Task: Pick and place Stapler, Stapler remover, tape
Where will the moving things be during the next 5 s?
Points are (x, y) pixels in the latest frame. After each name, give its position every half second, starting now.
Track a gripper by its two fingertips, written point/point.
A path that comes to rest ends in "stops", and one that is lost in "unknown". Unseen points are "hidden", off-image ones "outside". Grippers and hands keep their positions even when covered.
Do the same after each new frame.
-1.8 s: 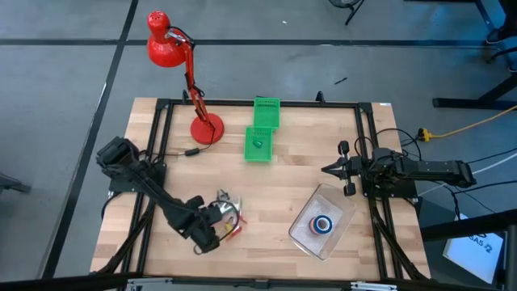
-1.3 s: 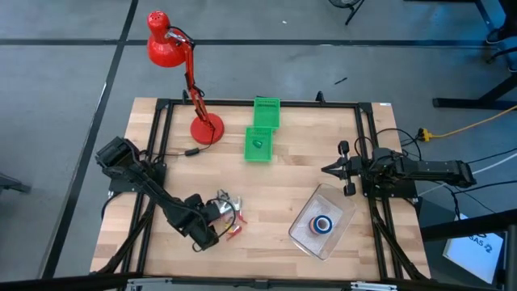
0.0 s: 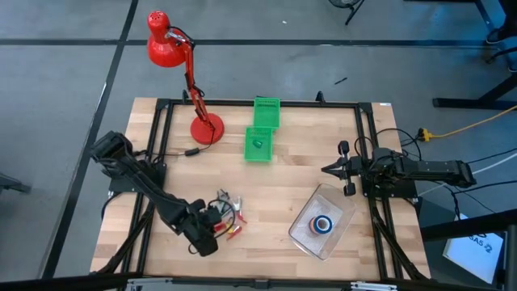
small red stapler: (220, 226) (234, 218) (248, 198) (253, 167) (258, 145) (260, 145) (257, 152) hidden hidden hidden (257, 152)
robot's left gripper: (215, 229)/(216, 232) (232, 221)/(233, 224) (246, 200)/(247, 203) (252, 168)/(253, 170) (257, 147)/(258, 149) (258, 144)/(260, 147) (258, 145)/(260, 149) (264, 143)/(266, 147) (266, 157)/(267, 161) (265, 177)/(266, 181) (253, 214)/(253, 219)

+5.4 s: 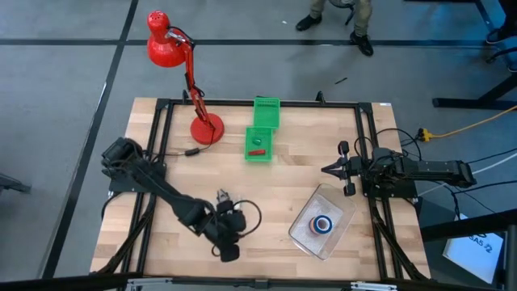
small red stapler: hidden (234, 233) (234, 233) (234, 233) (234, 233) hidden (249, 238) (254, 227) (262, 217) (267, 197) (272, 167)
robot's left gripper: (243, 231)/(244, 236) (230, 237)/(232, 241) (227, 237)/(230, 241) (228, 237)/(230, 241) (228, 239)/(228, 240) (232, 242)/(232, 242) (242, 245)/(242, 245) (248, 234)/(248, 234) (254, 223)/(254, 223) (261, 205)/(261, 205) (267, 172)/(268, 172)

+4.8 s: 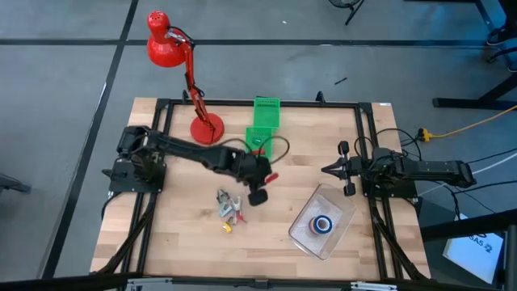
small red stapler: (271, 179) (275, 150) (267, 143) (262, 138) (264, 142) (265, 142) hidden (265, 142) stops
robot's left gripper: (265, 185)/(265, 185) (271, 157)/(271, 157) (263, 144)/(264, 145) (256, 142)/(256, 143) (255, 139)/(256, 141) (263, 139)/(264, 142) (267, 154)/(268, 156) (268, 173)/(269, 176) (256, 201)/(256, 204) (243, 218)/(242, 221) (245, 222)/(244, 225)

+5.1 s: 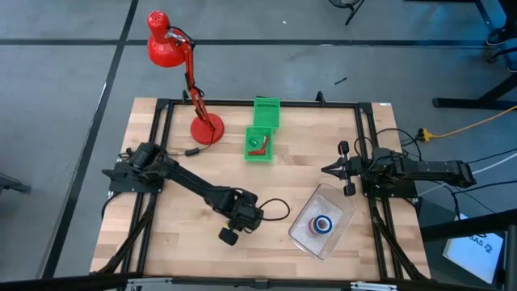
robot's left gripper: (246, 222)/(244, 225) (246, 221)/(245, 224) (248, 224)/(248, 224) (257, 222)/(257, 222) (262, 204)/(262, 204) (266, 183)/(266, 183) (266, 159)/(266, 159) (265, 139)/(265, 139) (266, 135)/(267, 135) (266, 134)/(267, 135) (267, 131)/(272, 137)

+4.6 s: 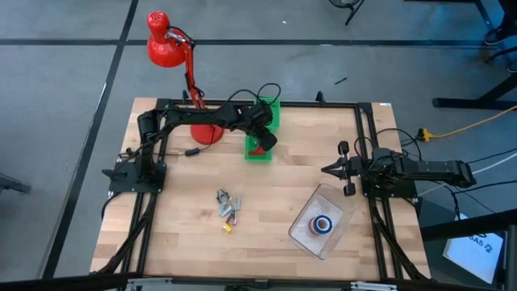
small red stapler: (257, 152) (257, 152) hidden hidden (257, 152) (257, 152) (265, 154) (268, 154) (269, 154) (280, 150) (287, 147)
small red stapler: hidden hidden hidden hidden (265, 142) (265, 142) (270, 143) hidden hidden hidden (296, 153)
red staple remover: (261, 146) (261, 146) hidden hidden (261, 146) (261, 146) (267, 146) hidden hidden hidden (288, 143)
green plastic basket: (258, 144) (258, 144) (258, 144) (258, 144) (258, 144) (258, 144) (264, 145) (268, 146) (270, 147) (282, 147) (290, 147)
green staple remover: (254, 143) (254, 143) hidden hidden hidden hidden hidden hidden hidden hidden (282, 150)
robot's left gripper: (267, 133)/(269, 135) (268, 132)/(272, 138) (266, 142)/(270, 151) (265, 155)/(267, 163) (236, 149)/(238, 157) (237, 153)/(237, 154) (245, 150)/(245, 150) (249, 148)/(249, 148) (251, 157)/(251, 157) (280, 156)/(280, 156) (278, 126)/(278, 128)

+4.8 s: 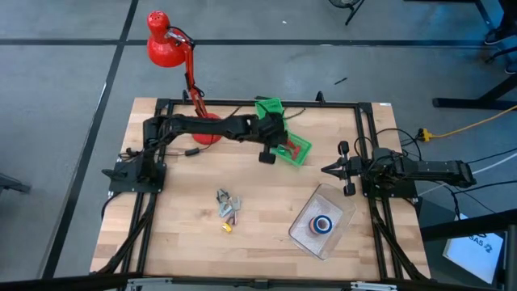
green plastic basket: (271, 115) (271, 115) (271, 115) (271, 111) (270, 107) (252, 144) (241, 158) stops
robot's left gripper: (282, 141)/(282, 141) (269, 122)/(269, 129) (267, 124)/(266, 134) (265, 128)/(265, 128) (260, 125)/(260, 125) (242, 160)/(242, 160) (236, 177)/(236, 177) (237, 174)/(238, 180) (242, 166)/(243, 175) (237, 179)/(237, 188) (212, 208)/(209, 217)

